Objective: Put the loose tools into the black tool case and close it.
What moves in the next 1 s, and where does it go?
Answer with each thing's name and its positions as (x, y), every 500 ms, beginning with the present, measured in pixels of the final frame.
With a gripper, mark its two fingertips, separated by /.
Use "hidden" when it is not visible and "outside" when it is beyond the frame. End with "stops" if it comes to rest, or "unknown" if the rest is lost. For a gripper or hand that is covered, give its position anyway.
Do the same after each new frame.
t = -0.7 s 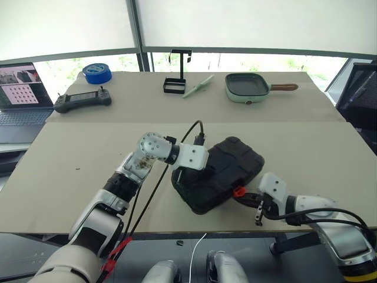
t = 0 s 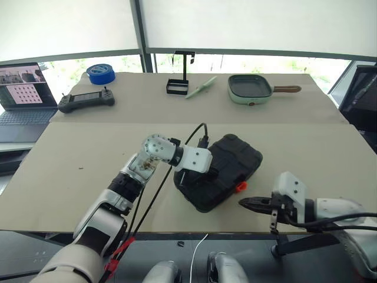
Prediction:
left gripper: (219, 172)/(217, 175) (217, 170)/(216, 173) (212, 164)/(212, 172)
right gripper: (239, 201)/(239, 203) (237, 187)/(236, 189) (246, 196)/(243, 203)

